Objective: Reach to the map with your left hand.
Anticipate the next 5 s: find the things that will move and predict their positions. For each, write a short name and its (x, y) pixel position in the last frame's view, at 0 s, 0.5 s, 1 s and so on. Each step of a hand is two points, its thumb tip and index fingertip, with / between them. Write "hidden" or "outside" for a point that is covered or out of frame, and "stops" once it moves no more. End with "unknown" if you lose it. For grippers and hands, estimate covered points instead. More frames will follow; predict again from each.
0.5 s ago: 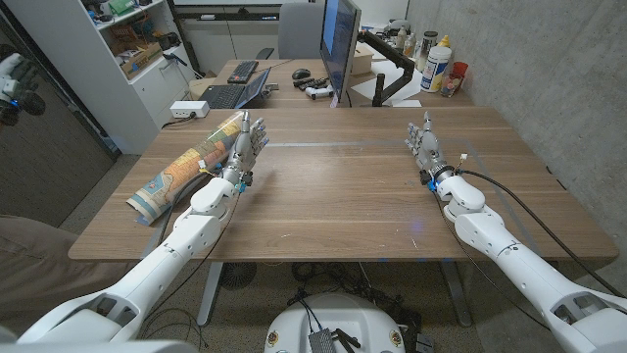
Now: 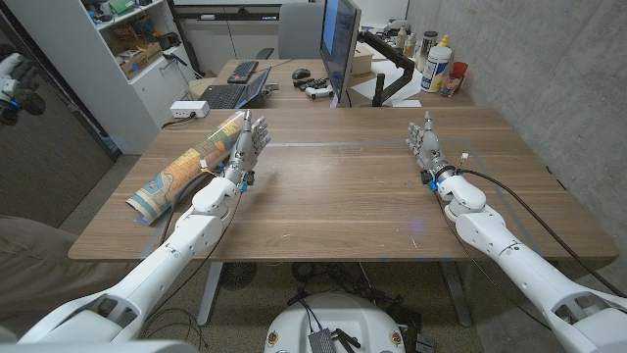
left robot hand: (249, 111)/(264, 117) (250, 108)/(262, 114) (250, 106)/(261, 111) (252, 102)/(261, 106) (254, 102)/(254, 104) (256, 102)/(248, 102) (254, 102)/(239, 98) (252, 103)/(230, 94) (251, 104)/(225, 93) (247, 105)/(219, 94) (244, 107)/(215, 96)

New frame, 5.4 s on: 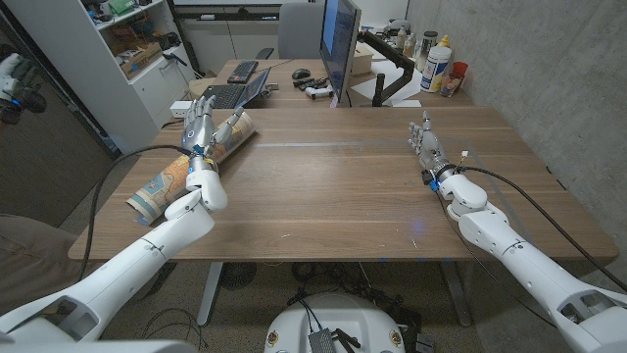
left robot hand: (242, 108)/(215, 96) (242, 109)/(216, 96) (239, 111)/(214, 98) (237, 111)/(212, 98) (233, 113)/(208, 100) (228, 115)/(201, 105) (225, 119)/(198, 109) (221, 124)/(195, 113) (223, 126)/(197, 116) (225, 127)/(199, 120) (225, 131)/(199, 123)

